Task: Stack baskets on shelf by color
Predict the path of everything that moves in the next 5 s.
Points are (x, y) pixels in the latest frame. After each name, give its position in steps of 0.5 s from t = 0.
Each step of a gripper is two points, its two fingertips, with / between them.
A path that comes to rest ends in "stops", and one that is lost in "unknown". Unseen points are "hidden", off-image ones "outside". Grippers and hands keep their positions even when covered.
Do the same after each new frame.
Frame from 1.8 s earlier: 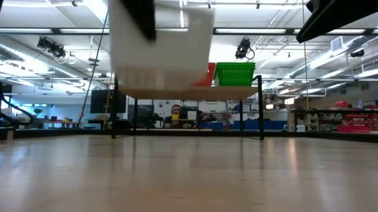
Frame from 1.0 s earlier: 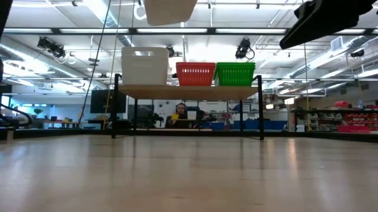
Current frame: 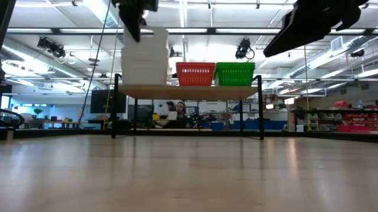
white plastic basket: (146, 48) (147, 45) (146, 43) (145, 42) (144, 42) (144, 45) (145, 56) (146, 60) stops
robot's left gripper: (139, 40)/(139, 40) (138, 39)/(138, 39) (138, 36)/(138, 35) (140, 36)/(138, 33) (138, 37)/(138, 37) (137, 39)/(137, 38) (135, 45)/(134, 44) (140, 38)/(140, 36) (139, 31)/(139, 29) outside outside
robot's right gripper: (265, 56)/(263, 56) (265, 57)/(262, 56) (265, 57)/(262, 56) (265, 57)/(262, 56) (263, 59)/(260, 58) (263, 59)/(260, 58) (262, 59)/(260, 58) (262, 60)/(260, 59) (262, 60)/(260, 59) (260, 74)/(259, 73) (252, 70)/(251, 71)

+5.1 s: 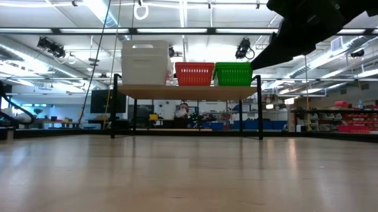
robot's left gripper: outside outside outside outside outside outside outside outside (56, 140)/(56, 140) (195, 110)/(195, 110) (193, 86)/(194, 83)
robot's right gripper: (251, 66)/(250, 68) (259, 37)/(253, 44) (280, 4)/(269, 17) outside outside outside outside outside outside/(296, 6) outside outside/(331, 0)

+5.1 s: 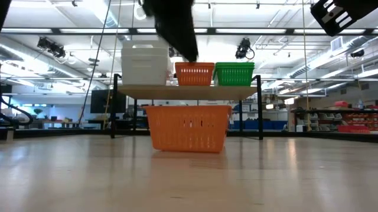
red slotted basket: (188, 128) (188, 128) (188, 128) (188, 128) (197, 128) (205, 128) (209, 74) (206, 20) (198, 26) (196, 44) (199, 48)
robot's left gripper: (192, 64)/(194, 59) (191, 4)/outside (181, 15)/(179, 3) (138, 0)/outside (141, 4)/outside (148, 12)/(145, 3) (146, 10)/(142, 1) (148, 12)/(145, 4) (149, 16)/(147, 7) (151, 25)/(150, 18) (151, 24)/(149, 16)
robot's right gripper: outside/(331, 1) (293, 16)/(280, 27) (251, 12)/(239, 28) (182, 81)/(184, 87) (187, 116)/(190, 118) (205, 128)/(205, 126) (209, 97)/(209, 97) outside (196, 19)/(196, 19) (195, 42)/(195, 42) (199, 46)/(199, 46)

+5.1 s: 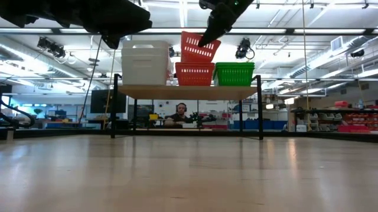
red slotted basket: (199, 49) (197, 47) (198, 51) (196, 58) (196, 64) (196, 71) (196, 71) (196, 71) (196, 71) stops
robot's right gripper: (199, 46)/(199, 46) (196, 43)/(196, 44) (196, 46)/(196, 47) (196, 53)/(196, 53) (196, 53)/(196, 53) (194, 57)/(194, 58) (195, 58)/(195, 58) (192, 63)/(193, 63) (187, 70)/(187, 70) (180, 71)/(181, 70) (182, 72)/(183, 72)

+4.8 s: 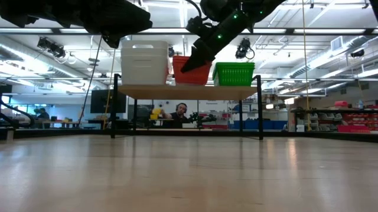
robot's right gripper: (182, 71)/(182, 71) (185, 74)/(186, 74) (184, 73)/(185, 73) (183, 73)/(184, 73) (182, 70)/(183, 70) (206, 38)/(206, 38) (237, 53)/(236, 54) (235, 62)/(234, 62) (235, 66)/(234, 67) (235, 65)/(234, 66) (240, 65)/(238, 67)

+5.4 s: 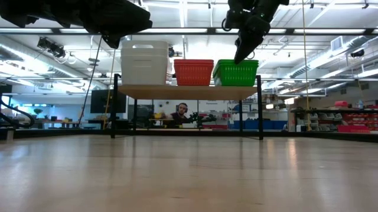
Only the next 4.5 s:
robot's left gripper: (152, 24)/(149, 16) (152, 22)/(149, 15) (136, 6)/outside (115, 1)/outside outside (94, 18)/(94, 18) (86, 30)/(85, 30) (83, 33)/(83, 32) (90, 36)/(89, 36) (95, 44)/(95, 44)
robot's right gripper: (236, 63)/(234, 65) (233, 58)/(231, 60) (249, 19)/(246, 26) (264, 19)/(261, 25) (279, 33)/(279, 34) (279, 39)/(279, 39) (287, 50)/(286, 50) (292, 50)/(292, 51) (298, 51)/(297, 51) (297, 57)/(297, 57)

